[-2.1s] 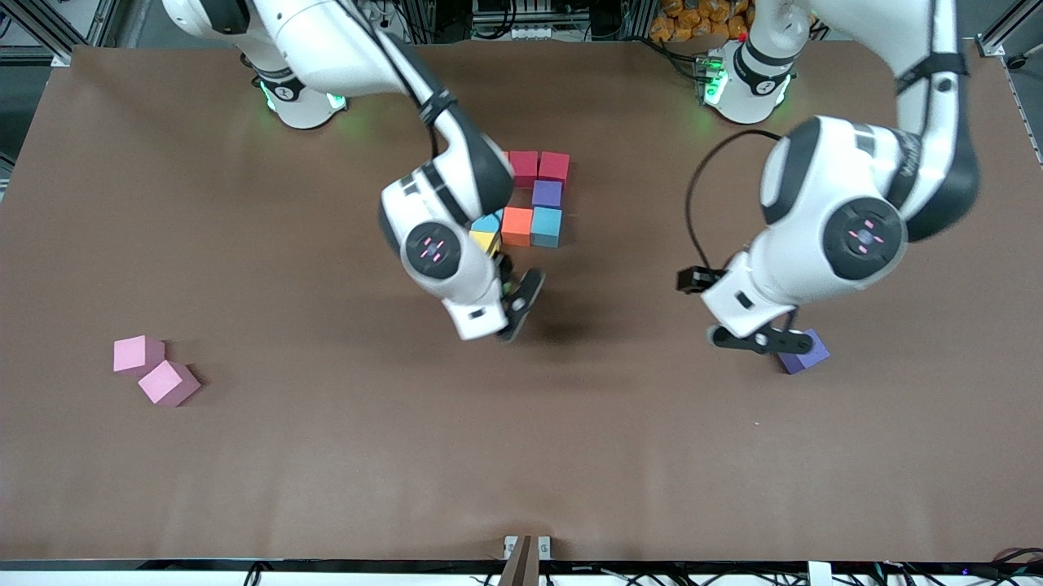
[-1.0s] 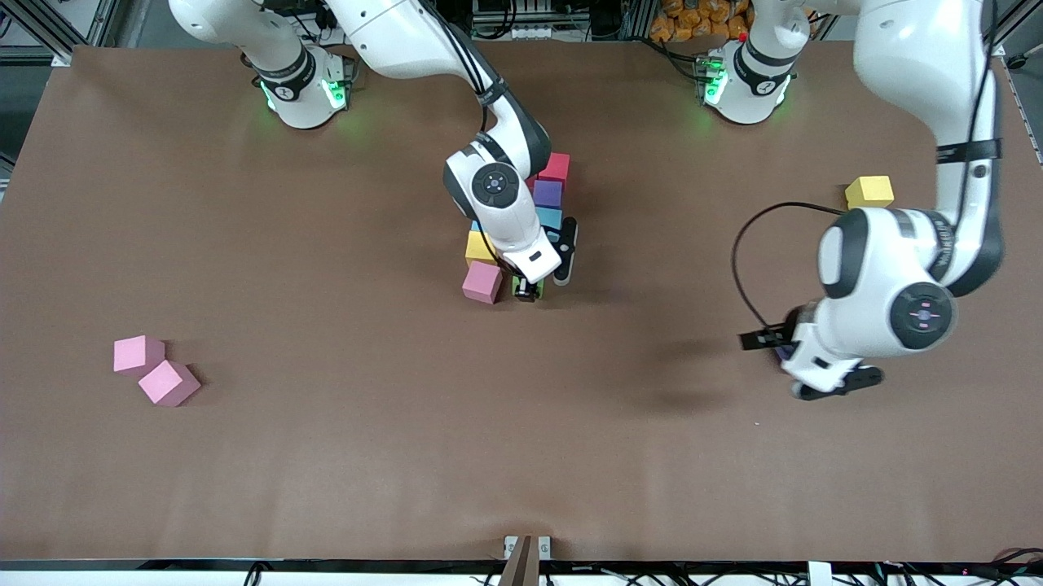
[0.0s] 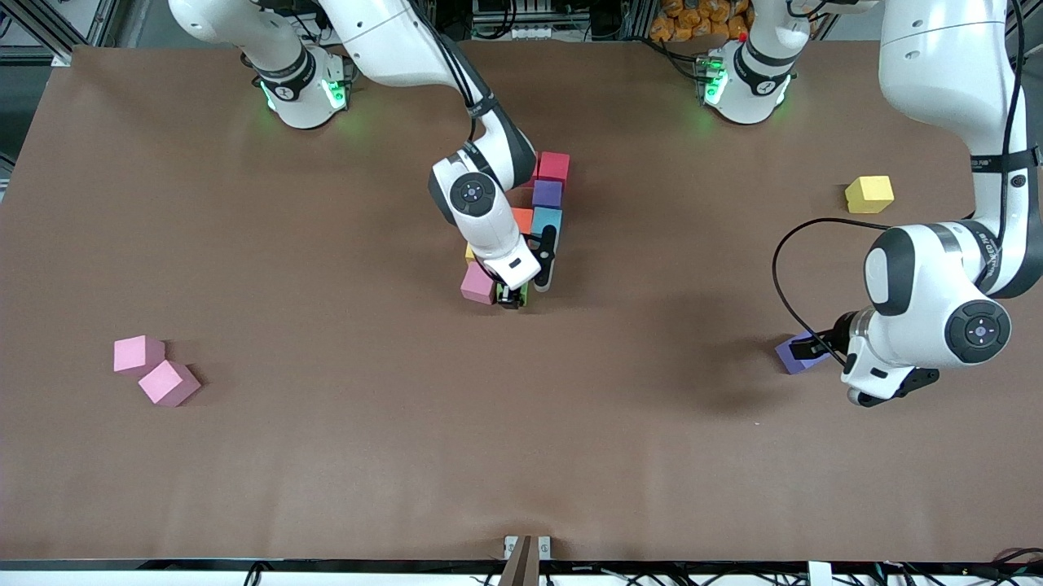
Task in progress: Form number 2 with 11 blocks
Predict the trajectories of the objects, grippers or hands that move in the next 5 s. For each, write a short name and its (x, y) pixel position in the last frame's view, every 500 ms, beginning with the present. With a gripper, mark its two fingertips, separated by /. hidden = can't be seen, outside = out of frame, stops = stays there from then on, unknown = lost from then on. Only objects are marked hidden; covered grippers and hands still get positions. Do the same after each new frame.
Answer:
purple block: (802, 352) (802, 352) (802, 352) (802, 352) (802, 352) (802, 352) (802, 352) (802, 352) (802, 352) (802, 352) (771, 350)
robot's left gripper: (797, 347)/(842, 328) (795, 341)/(838, 320) (796, 337)/(838, 316) (798, 338)/(839, 317) (799, 348)/(839, 326) (797, 355)/(835, 332) (792, 359)/(829, 336) (789, 356)/(826, 335) (787, 355)/(823, 336) (789, 352)/(817, 341) (787, 351)/(812, 351)
robot's right gripper: (519, 303)/(523, 279) (518, 303)/(522, 280) (515, 304)/(520, 281) (515, 303)/(520, 279) (515, 303)/(520, 280) (514, 304)/(519, 280) (513, 305)/(519, 278) (508, 309)/(516, 272) (511, 303)/(520, 265) (498, 304)/(509, 263) (364, 342)/(391, 300)

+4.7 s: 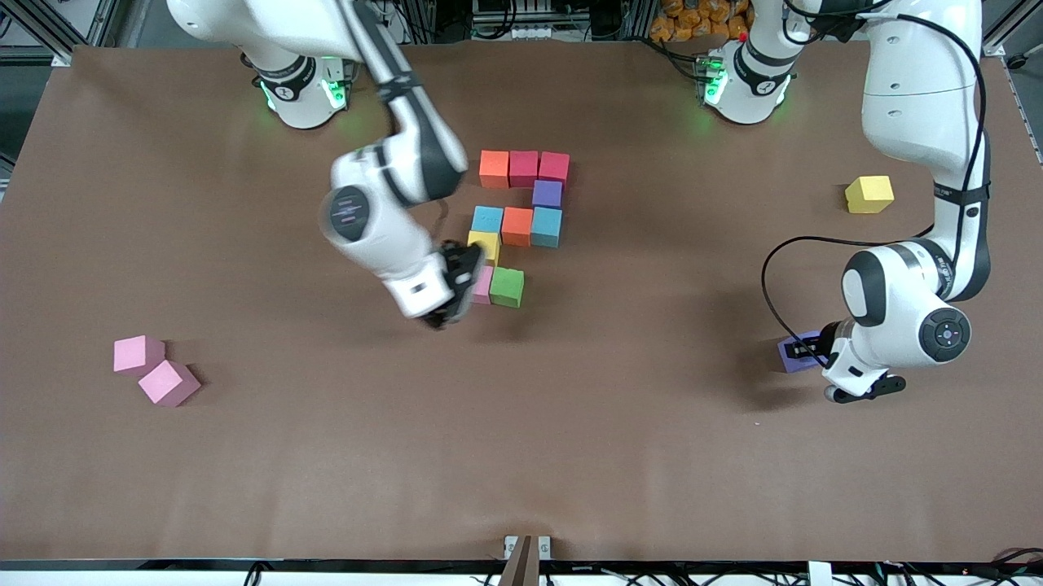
purple block: (802, 352) (749, 349) (697, 347) (638, 342) (584, 323) (562, 306) (555, 300) (551, 296) (546, 292) stops
robot's left gripper: (791, 350)/(815, 345) (780, 354)/(806, 359) (701, 350)/(724, 367) (626, 327)/(644, 348) (585, 305)/(596, 329) (567, 291)/(572, 314) (553, 278)/(556, 301) (553, 278)/(555, 300) (550, 279)/(550, 301) stops
robot's right gripper: (451, 319)/(469, 276) (304, 352)/(339, 313) (180, 298)/(233, 275) (59, 208)/(128, 194) outside/(75, 164) (5, 184)/(79, 175) stops

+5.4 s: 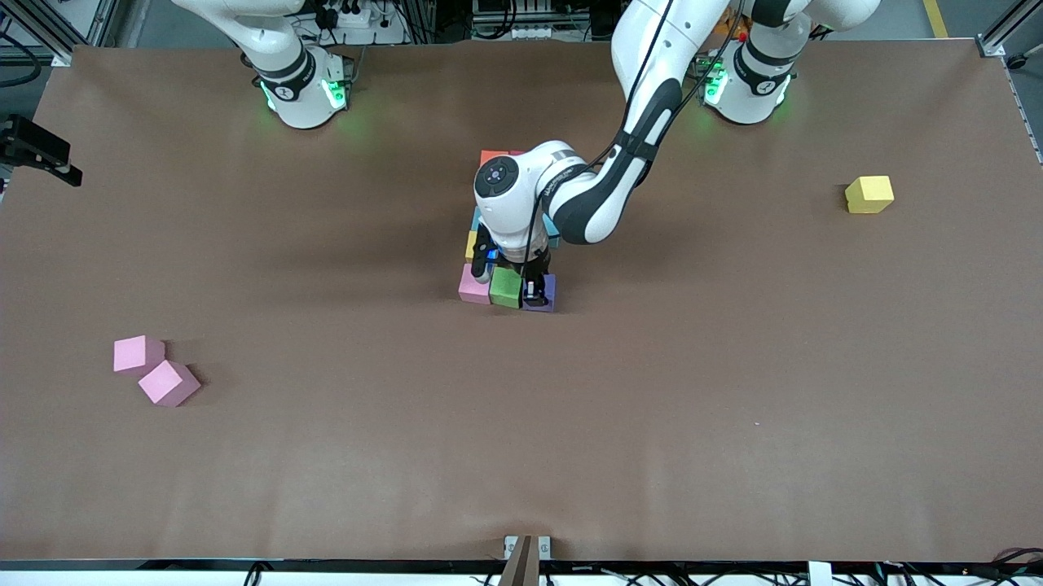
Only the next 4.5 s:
robot's left gripper: (544, 280)/(542, 302) (543, 279)/(541, 300) (541, 268)/(537, 305) (538, 268)/(533, 305) (541, 261)/(540, 301) (607, 272)/(632, 317) (728, 271)/(785, 308) (840, 266)/(914, 287) (889, 256)/(961, 256) (876, 224)/(949, 225)

